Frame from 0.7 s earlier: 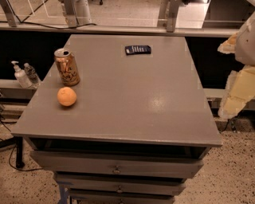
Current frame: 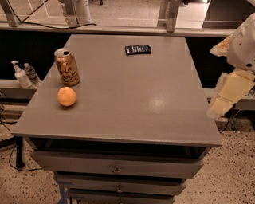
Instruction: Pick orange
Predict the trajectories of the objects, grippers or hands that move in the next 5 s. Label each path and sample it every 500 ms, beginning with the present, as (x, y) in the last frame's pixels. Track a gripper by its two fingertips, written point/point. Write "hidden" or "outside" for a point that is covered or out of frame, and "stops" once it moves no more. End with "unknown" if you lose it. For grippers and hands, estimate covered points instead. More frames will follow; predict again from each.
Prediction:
orange: (67, 96) (67, 96) (67, 96) (67, 96) (67, 96) (67, 96) (67, 96) (67, 96) (66, 97) (66, 97) (70, 91)
robot gripper: (212, 115)/(212, 51) (172, 110)/(178, 51) (132, 105)/(144, 50) (119, 107)/(132, 55) (105, 109)/(120, 60) (85, 110)/(101, 64) (66, 113)/(84, 69) (57, 118)/(77, 74) (54, 114)/(70, 81) (54, 107)/(63, 87) (60, 97)/(67, 81)

